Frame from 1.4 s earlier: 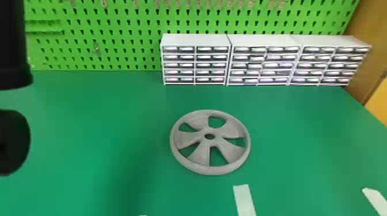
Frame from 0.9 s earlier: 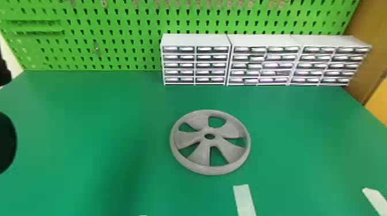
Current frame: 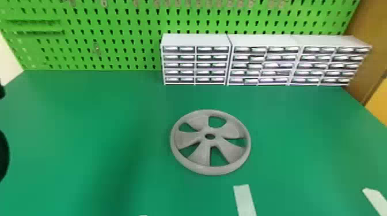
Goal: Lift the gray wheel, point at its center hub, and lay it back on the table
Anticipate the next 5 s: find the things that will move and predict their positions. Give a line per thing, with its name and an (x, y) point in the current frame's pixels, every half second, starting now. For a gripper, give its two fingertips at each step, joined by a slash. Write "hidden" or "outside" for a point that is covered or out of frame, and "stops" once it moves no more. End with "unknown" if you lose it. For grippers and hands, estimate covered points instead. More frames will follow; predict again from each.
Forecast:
robot's left gripper: outside outside outside outside outside outside outside (79, 11)/(107, 11) (97, 58)/(121, 57) (104, 69)/(127, 68) (118, 78)/(140, 78)
robot's right gripper: outside outside outside outside outside outside outside (282, 31)/(316, 29) (272, 60)/(302, 61) (266, 74)/(296, 76) (261, 85)/(290, 87)

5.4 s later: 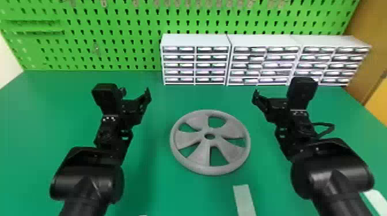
robot's left gripper: (128, 88)/(148, 88) (130, 95)/(150, 95) (127, 97)/(147, 97) (128, 94)/(147, 94) (129, 93)/(149, 93) (129, 91)/(148, 91) (125, 93)/(145, 93) stops
robot's right gripper: (259, 89)/(288, 90) (261, 91)/(290, 92) (263, 96)/(292, 97) (266, 96)/(295, 98) (268, 101)/(296, 104) (266, 103)/(295, 106) (265, 102)/(293, 105) (262, 95)/(291, 96) (254, 92)/(283, 91) (251, 92)/(280, 91) (250, 92)/(280, 91)

